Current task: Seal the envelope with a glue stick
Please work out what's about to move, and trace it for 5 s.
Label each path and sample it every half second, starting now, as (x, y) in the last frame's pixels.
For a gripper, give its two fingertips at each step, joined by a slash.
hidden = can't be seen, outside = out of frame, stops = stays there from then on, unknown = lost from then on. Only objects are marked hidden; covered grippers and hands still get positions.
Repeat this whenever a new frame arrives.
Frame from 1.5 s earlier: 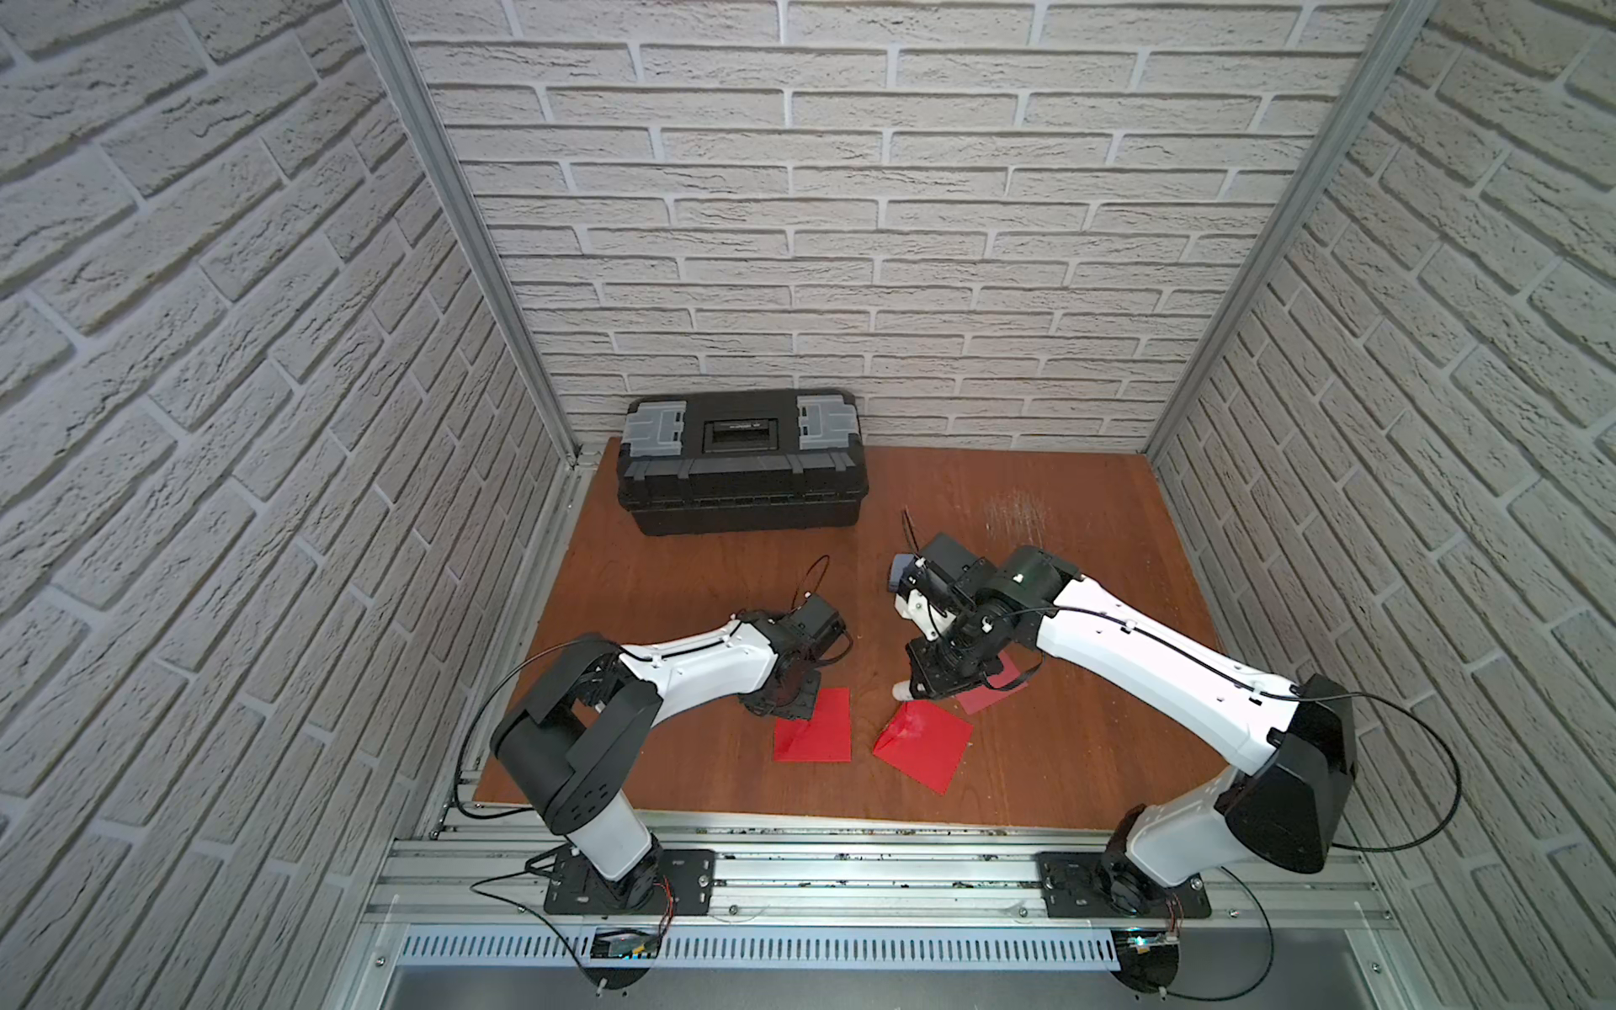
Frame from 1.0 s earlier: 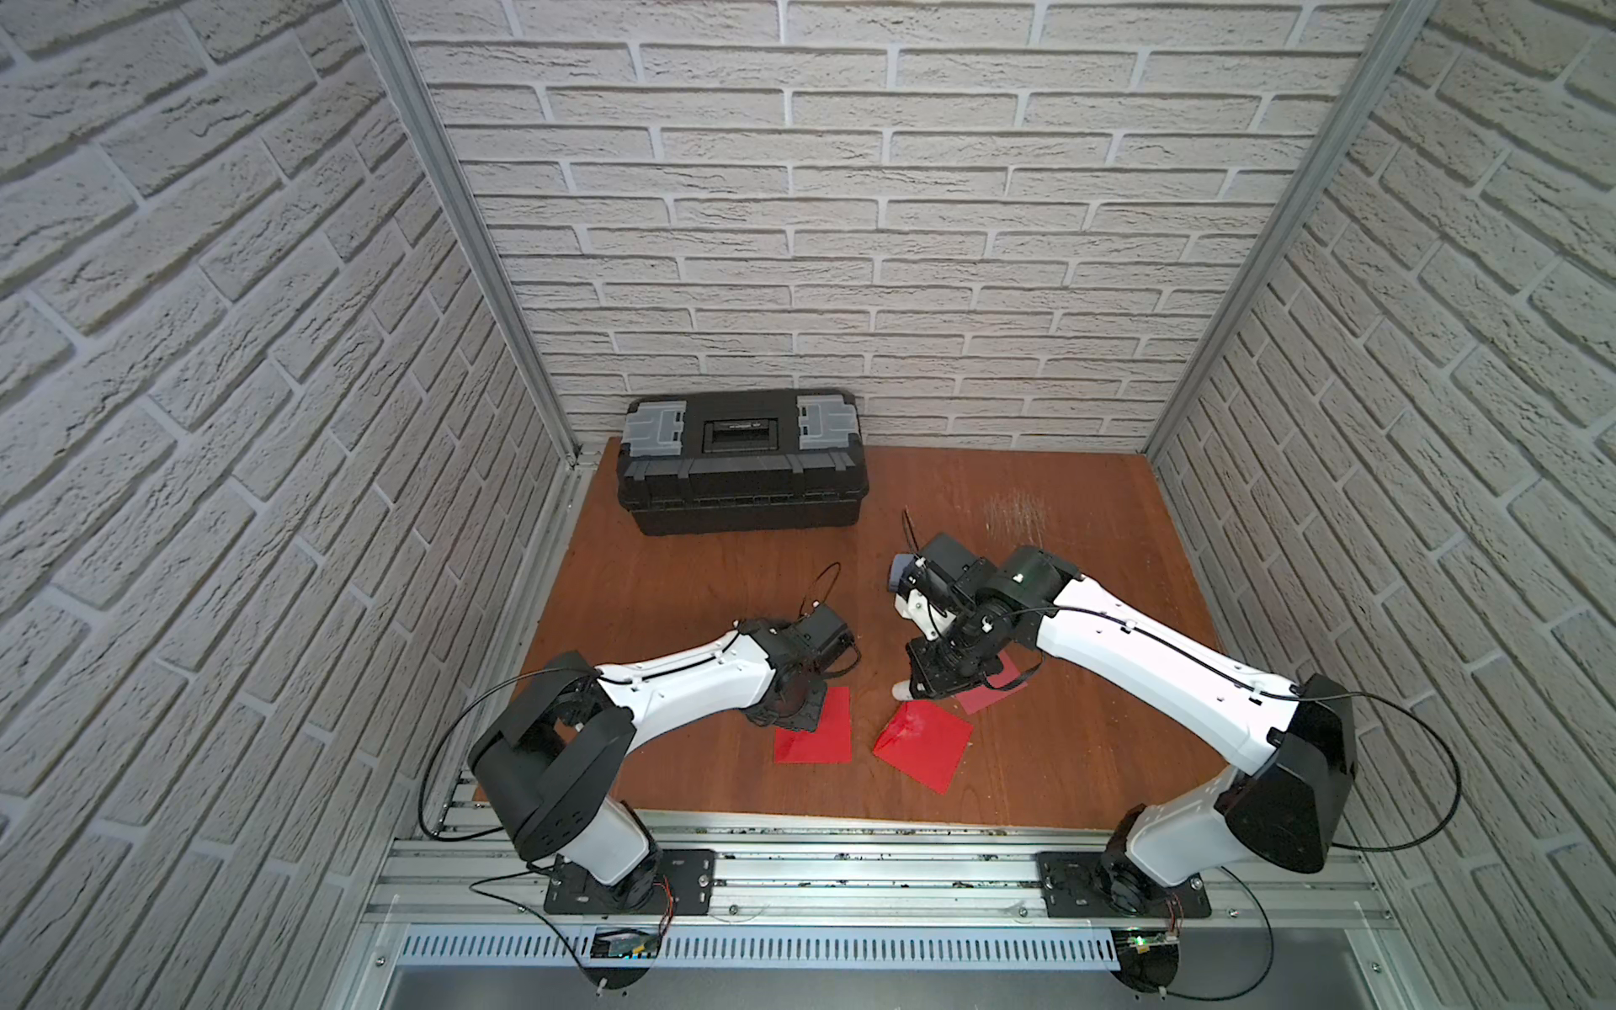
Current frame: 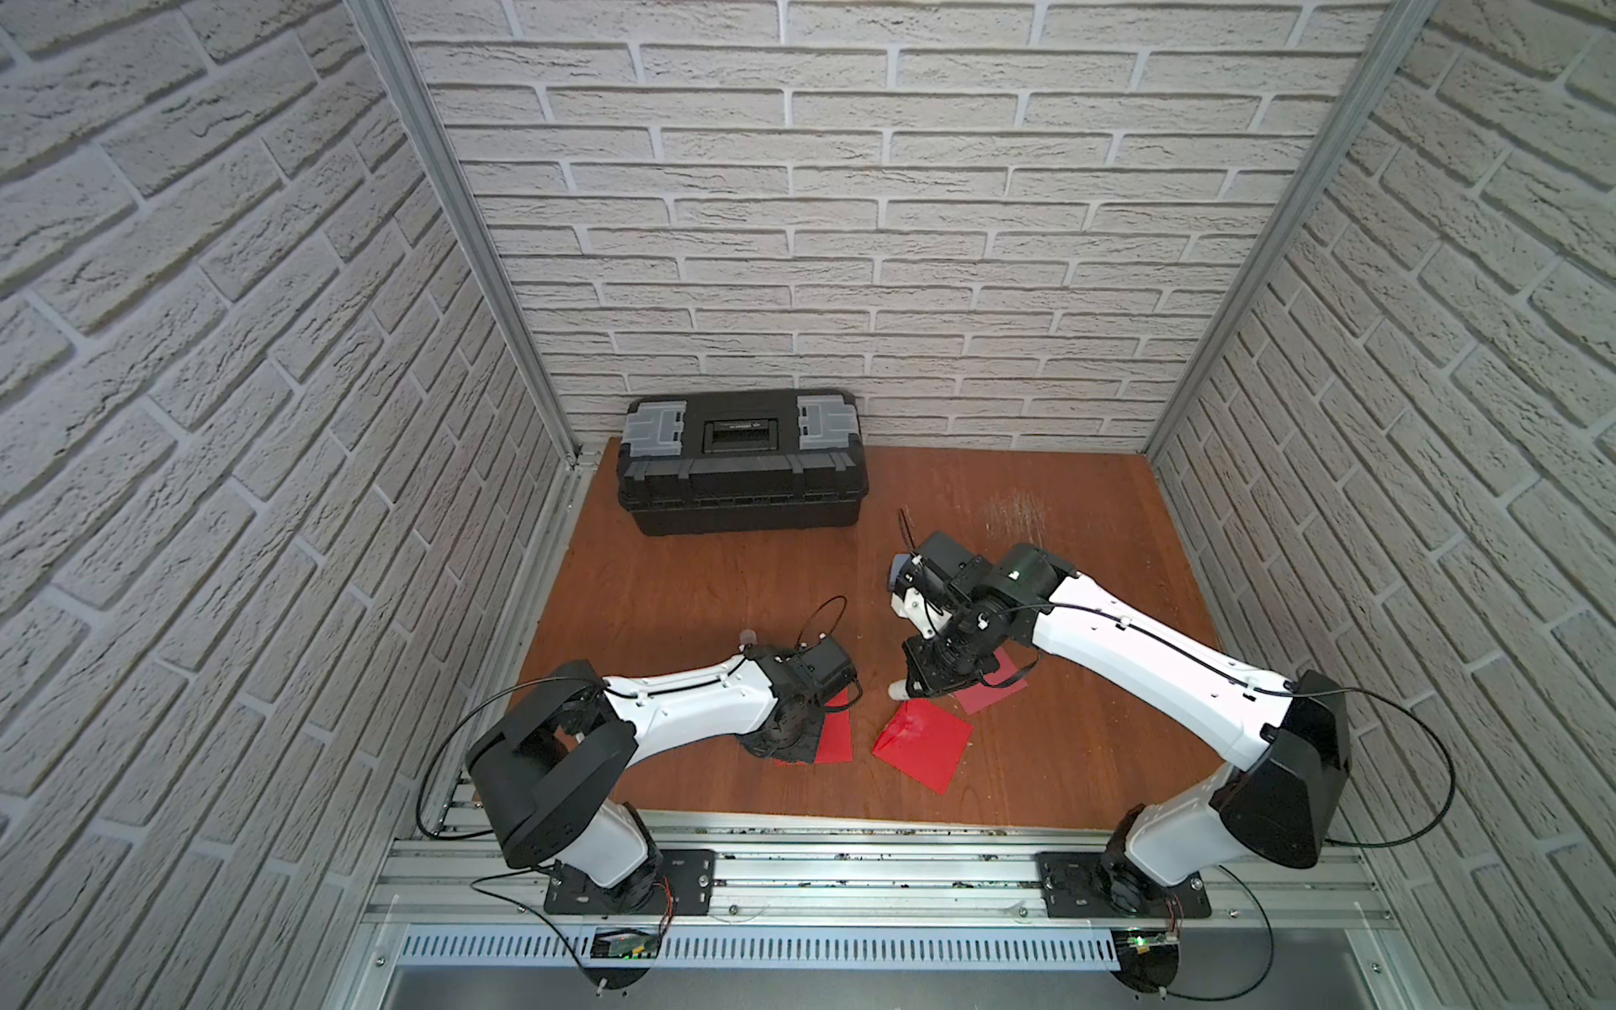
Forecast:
white glue stick: (906, 687) (908, 685) (910, 683) (937, 668) (980, 659) (992, 663) (976, 676) (949, 696) (930, 710) (927, 714) (923, 729)
robot's left gripper: (783, 748)/(788, 749) (780, 743)/(786, 744) (785, 746)/(789, 747) (799, 713)/(811, 717) (876, 717)/(890, 725) (877, 730)/(888, 736) (875, 744)/(879, 746) (886, 743)/(886, 743) (901, 747)/(901, 747) (892, 755)/(892, 755) (890, 757)/(890, 757)
robot's right gripper: (908, 689)/(922, 685) (908, 687)/(922, 684) (908, 687)/(922, 684) (934, 666)/(948, 663) (993, 660)/(1007, 660) (997, 665)/(1011, 665) (994, 673)/(1009, 672) (950, 704)/(964, 700) (929, 711)/(944, 707) (925, 716)/(939, 712) (916, 732)/(930, 727)

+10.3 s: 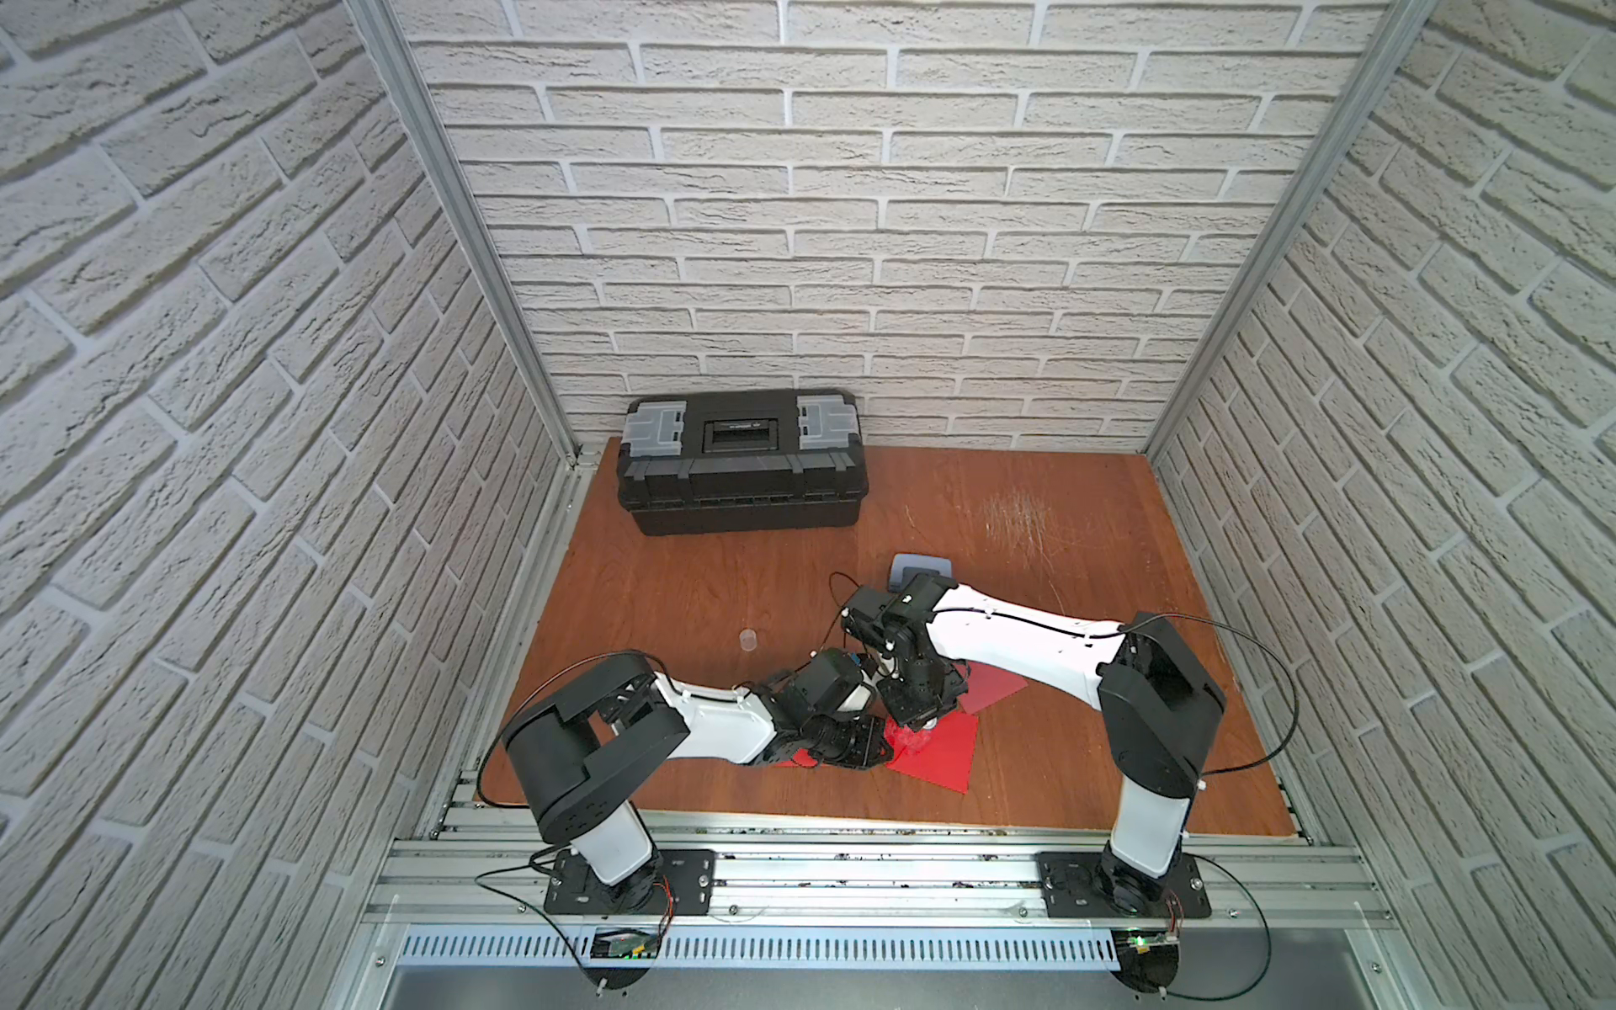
white glue stick: (924, 720) (926, 718) (928, 720) (930, 723) (932, 725) (932, 726) (932, 727) (927, 735) (927, 695) (941, 668) (959, 665)
robot's left gripper: (888, 758)/(888, 758) (888, 758)/(888, 758) (888, 758)/(888, 758) (888, 758)/(888, 758) (888, 758)/(888, 758) (888, 758)/(888, 758) (888, 759)/(888, 759) (887, 759)/(887, 759) (881, 761)/(881, 761) (845, 762)/(861, 769) (866, 738)/(880, 744)
robot's right gripper: (911, 723)/(925, 717) (907, 723)/(921, 717) (908, 726)/(922, 721) (910, 734)/(924, 728) (911, 738)/(925, 733) (910, 741)/(923, 736) (910, 743)/(924, 738) (907, 746)/(921, 741) (905, 701)/(919, 698) (944, 680)/(958, 681) (961, 674)/(974, 675)

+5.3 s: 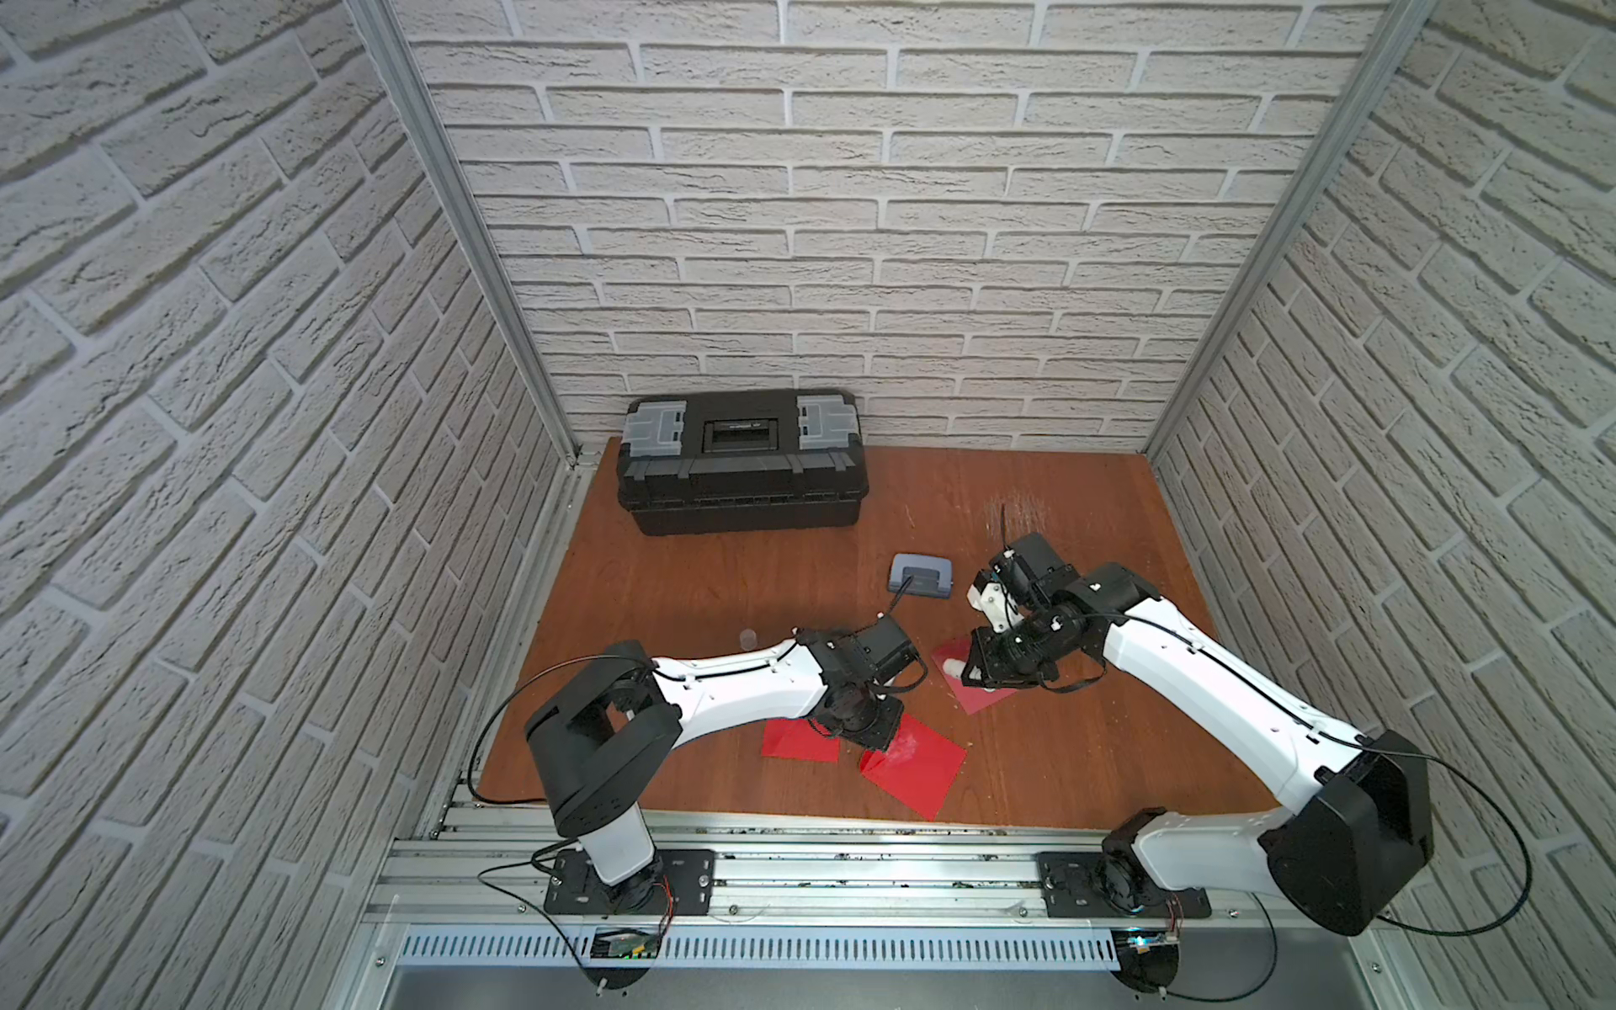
red envelope: (912, 763) (901, 757) (909, 755) (914, 757) (914, 757) (907, 754) (888, 745) stops
robot's left gripper: (874, 735)/(882, 738) (869, 726)/(869, 726) (875, 731)/(877, 732) (880, 738)/(888, 742) (878, 727)/(888, 733) (882, 730)/(882, 730) (857, 717)/(857, 717) (870, 721)/(870, 721) (868, 732)/(877, 737) stops

